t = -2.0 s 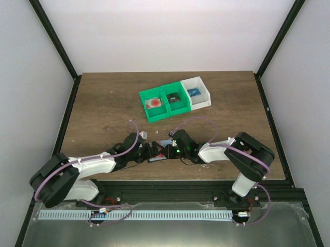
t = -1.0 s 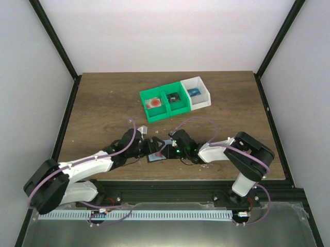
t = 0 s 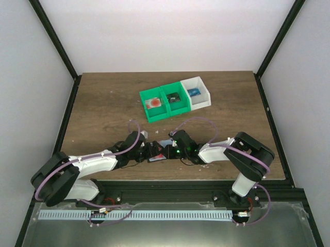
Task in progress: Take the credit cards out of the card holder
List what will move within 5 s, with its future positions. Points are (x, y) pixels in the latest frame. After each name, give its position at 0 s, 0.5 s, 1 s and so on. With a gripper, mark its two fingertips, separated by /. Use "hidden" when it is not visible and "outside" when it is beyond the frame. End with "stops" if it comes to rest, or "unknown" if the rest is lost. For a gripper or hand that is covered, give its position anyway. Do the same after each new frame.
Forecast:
red and white card: (157, 150) (157, 150) (158, 150) (160, 149) (163, 148) stops
robot's left gripper: (151, 154)/(164, 148) (152, 153)/(164, 148) (155, 149)/(166, 144) (158, 148)/(169, 143) (163, 145)/(173, 140) (158, 144)/(169, 139) (157, 145)/(162, 142) (159, 147)/(164, 145) (161, 147)/(164, 145) stops
robot's right gripper: (161, 153)/(163, 153) (161, 153)/(163, 153) (162, 153)/(163, 153) (166, 156)/(168, 156) (174, 152)/(177, 153) (173, 145)/(178, 145) (173, 151)/(176, 151) (173, 151)/(174, 151) (173, 151)/(174, 151) (173, 151)/(173, 151) (171, 152)/(171, 152)

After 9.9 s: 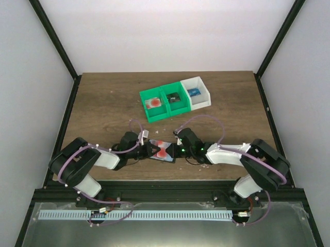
red and white card: (161, 150) (157, 147) (151, 135) (152, 134) (157, 139) (163, 155) (163, 160) (159, 137) (152, 105) hidden hidden
robot's left gripper: (160, 149)/(160, 149) (157, 147)/(157, 147) (147, 134)/(147, 134) (150, 135)/(150, 135) (152, 137)/(154, 137) (155, 152)/(156, 154) (156, 159)/(156, 159) (150, 134)/(150, 134) (149, 102)/(149, 102) (150, 97)/(150, 97) (150, 97)/(150, 97)
robot's right gripper: (166, 150)/(168, 150) (168, 149)/(169, 149) (166, 146)/(171, 146) (159, 143)/(162, 143) (161, 146)/(161, 146) (169, 166)/(169, 166) (169, 171)/(169, 171) (173, 159)/(179, 149) (176, 154)/(184, 146) (180, 154)/(187, 144) (183, 153)/(190, 143)

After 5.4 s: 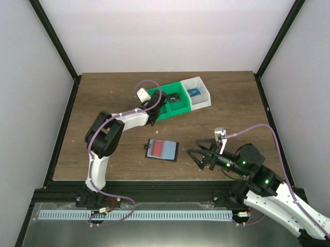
robot's left gripper: (151, 98)/(151, 98) (150, 100)/(152, 98) (150, 98)/(155, 93) (149, 100)/(156, 94) (141, 99)/(152, 95) (145, 140)/(154, 139) (148, 148)/(157, 146) (148, 148)/(157, 146) (149, 149)/(158, 147) stops
robot's right gripper: (188, 150)/(195, 141) (192, 148)/(199, 139) (192, 147)/(200, 138) (193, 146)/(200, 138) (182, 146)/(193, 143) (172, 152)/(175, 152) (166, 153)/(166, 153) stops

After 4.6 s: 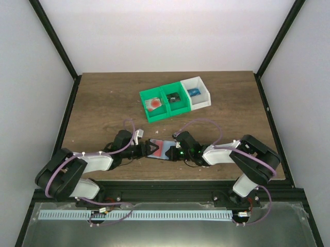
red and white card: (158, 148) (158, 148) (158, 148) (158, 148) (158, 148) (160, 147) (162, 146) (165, 147) stops
robot's left gripper: (151, 150)/(159, 147) (151, 149)/(158, 146) (149, 150)/(158, 147) (150, 150)/(158, 147) (152, 152)/(160, 149) (158, 150)/(165, 148) (161, 148)/(167, 146) (162, 149)/(169, 147) (158, 146)/(166, 144) (159, 144)/(163, 142) (157, 150)/(161, 149)
robot's right gripper: (166, 154)/(166, 154) (166, 154)/(166, 154) (166, 154)/(166, 154) (166, 154)/(166, 154) (166, 154)/(166, 154) (167, 155)/(167, 155) (168, 155)/(170, 155) (167, 150)/(171, 151) (171, 149)/(174, 149) (171, 154)/(172, 154) (171, 155)/(171, 155)

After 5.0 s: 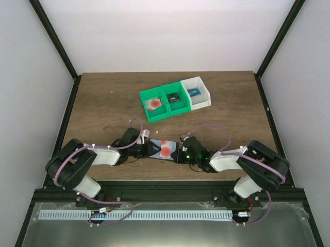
red and white card: (166, 149) (166, 149) (166, 149) (165, 148) (159, 145) (156, 141) (157, 143) (157, 152) (161, 166) stops
robot's left gripper: (157, 150)/(161, 149) (160, 150)/(162, 149) (162, 149)/(162, 149) (163, 149)/(163, 149) (156, 147)/(156, 147) (153, 143)/(153, 143) (152, 146)/(152, 146) (155, 147)/(156, 148) (155, 154)/(155, 155) (155, 158)/(155, 160) (155, 158)/(155, 158)
robot's right gripper: (171, 155)/(171, 155) (171, 155)/(171, 155) (171, 155)/(171, 155) (171, 155)/(171, 155) (171, 155)/(171, 155) (164, 147)/(167, 147) (160, 149)/(161, 149) (162, 157)/(162, 157) (169, 171)/(169, 171) (169, 172)/(169, 172) (168, 170)/(168, 167)

